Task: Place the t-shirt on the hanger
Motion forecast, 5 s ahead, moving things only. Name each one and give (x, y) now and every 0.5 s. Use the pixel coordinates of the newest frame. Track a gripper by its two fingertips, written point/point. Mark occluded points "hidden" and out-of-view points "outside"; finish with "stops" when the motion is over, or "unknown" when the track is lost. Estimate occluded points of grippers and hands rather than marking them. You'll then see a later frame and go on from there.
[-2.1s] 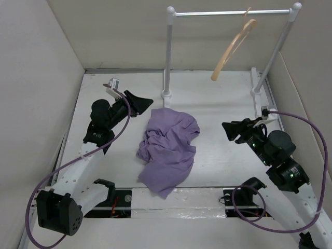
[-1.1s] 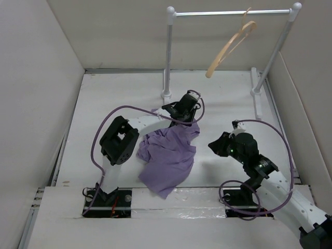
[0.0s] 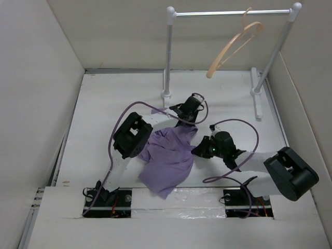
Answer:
robot's left gripper: (191, 122)/(191, 122) (167, 110)/(167, 110) (168, 109)/(168, 109) (173, 114)/(173, 114) (174, 114)/(174, 114) (180, 98)/(180, 98) (186, 106)/(187, 107) (186, 112)/(192, 113) (194, 111)/(196, 112) (193, 112)/(195, 113) (196, 110)/(198, 111)
robot's right gripper: (191, 151)/(192, 151) (187, 145)/(187, 145) (187, 147)/(194, 143) (175, 132)/(180, 128) (176, 125)/(176, 125) (187, 116)/(187, 116) (201, 110)/(201, 110) stops

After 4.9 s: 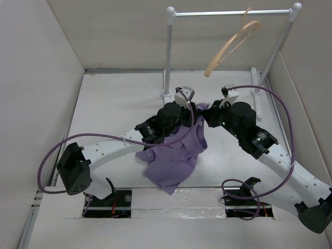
purple t-shirt: (173, 150) (173, 150) (174, 145) (175, 138) (177, 142) stops
beige hanger: (234, 43) (236, 44) (234, 43) (234, 43) (235, 44) (235, 43) (236, 44) (240, 45) (243, 46) (248, 46) (246, 46)
robot's left gripper: (196, 111)/(198, 112) (195, 106)/(195, 106) (182, 104)/(182, 104) (183, 107)/(183, 107) (191, 114)/(191, 114) (197, 115)/(197, 115) (196, 119)/(196, 119) (193, 118)/(193, 118) stops
robot's right gripper: (202, 111)/(202, 111) (202, 111)/(202, 111) (199, 103)/(199, 103) (200, 97)/(200, 97) (205, 106)/(216, 105) (223, 65)/(227, 65) (224, 37)/(244, 42) (225, 46)/(239, 50) (247, 49)/(252, 50) (246, 48)/(252, 50) (245, 48)/(248, 48)

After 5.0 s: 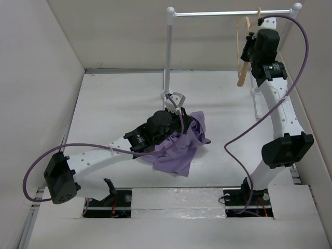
purple t-shirt: (177, 144) (177, 144) (175, 140) (175, 139) (173, 137) (171, 134) (171, 135) (170, 132) (170, 131) (168, 129) (165, 126)
beige hanger: (246, 46) (243, 51) (241, 53) (245, 48) (227, 75) (217, 111) (218, 122) (223, 120) (216, 118) (204, 109) (202, 105)
white clothes rack: (231, 61) (233, 64) (237, 68) stops
robot's left gripper: (192, 117)/(192, 117) (190, 115)/(190, 115) (186, 103)/(186, 103) (187, 103)/(187, 103) (179, 90)/(179, 90) (170, 80)/(170, 80) (169, 80)/(169, 80) (170, 74)/(170, 74) (173, 77)/(173, 77) (171, 80)/(171, 80) (157, 74)/(157, 74)
robot's right gripper: (245, 48)/(248, 48) (248, 49)/(252, 50) (247, 52)/(250, 53) (250, 47)/(253, 47) (232, 74)/(235, 74) (229, 115)/(231, 114) (228, 123)/(230, 122) (237, 124)/(240, 123) (226, 121)/(228, 120) (207, 114)/(210, 113) (222, 108)/(225, 106)

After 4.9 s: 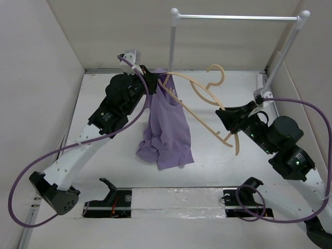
purple t-shirt: (166, 125) (163, 130) (163, 130) (159, 125) (158, 120) (159, 113) (161, 106) (162, 101) (165, 96) (165, 97) (163, 99)
beige hanger: (203, 105) (199, 105) (193, 109) (178, 106) (171, 101) (171, 95) (171, 88) (172, 84) (176, 82) (174, 83) (171, 87)
robot's left gripper: (158, 74)/(158, 74) (159, 75)/(159, 75) (167, 75)/(167, 75) (170, 76)/(170, 76) (173, 79)/(173, 79) (170, 84)/(170, 84) (168, 87)/(172, 89) (151, 72)/(165, 70) (166, 68)/(176, 66) (162, 72)/(172, 71) (171, 71)/(182, 69)
robot's right gripper: (217, 108)/(220, 106) (211, 108)/(213, 106) (205, 114)/(207, 112) (195, 114)/(197, 112) (181, 97)/(183, 95) (181, 102)/(183, 101) (182, 99)/(185, 99) (186, 97)/(189, 96) (190, 95)/(193, 94) (187, 97)/(190, 96) (185, 99)/(188, 98)

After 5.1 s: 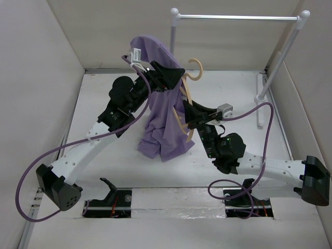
purple t-shirt: (163, 99) (160, 99) (158, 99) (154, 104) (151, 108) (147, 108) (138, 104) (139, 104) (138, 103) (137, 99) (142, 97)
beige hanger: (171, 87) (166, 86) (163, 86) (159, 97) (155, 97) (150, 95) (140, 91) (141, 92) (139, 90) (139, 85) (142, 83)
robot's left gripper: (171, 71)/(182, 69) (175, 67)/(181, 65) (173, 67)/(176, 66) (170, 76)/(172, 75) (164, 76)/(164, 76) (163, 78)/(163, 78) (154, 73)/(154, 72) (155, 74)/(155, 74) (154, 70)/(155, 70) (154, 57)/(154, 57) (156, 58)/(157, 57)
robot's right gripper: (184, 99)/(187, 98) (180, 98)/(183, 97) (177, 98)/(180, 97) (173, 103)/(185, 98) (188, 108)/(195, 104) (195, 108)/(195, 108) (183, 122)/(189, 115) (175, 124)/(179, 115) (171, 130)/(171, 130) (172, 140)/(172, 140) (165, 156)/(165, 156)

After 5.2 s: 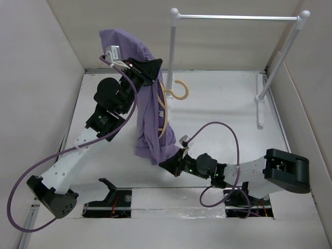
purple t-shirt: (145, 98) (149, 106) (150, 119) (154, 133) (154, 137) (154, 137) (157, 140) (163, 140) (168, 136) (172, 136) (172, 136)
beige hanger: (145, 83) (148, 86) (145, 93) (148, 116) (148, 125) (150, 126) (157, 129) (169, 125) (178, 114) (184, 110) (184, 112)
robot's left gripper: (157, 58)/(158, 57) (156, 64)/(156, 64) (154, 75)/(154, 75) (154, 104)/(154, 103) (155, 107)/(155, 106) (155, 106)/(155, 106) (148, 102)/(150, 101) (141, 99)/(143, 98) (156, 109)/(164, 109) (159, 97)/(166, 97) (164, 93)/(166, 94)
robot's right gripper: (160, 165)/(160, 165) (163, 177)/(163, 177) (171, 162)/(173, 160) (166, 145)/(174, 138) (160, 151)/(167, 142) (159, 147)/(160, 147) (169, 145)/(171, 143) (177, 144)/(178, 142) (187, 127)/(189, 126) (190, 126)/(192, 125) (191, 127)/(193, 125)

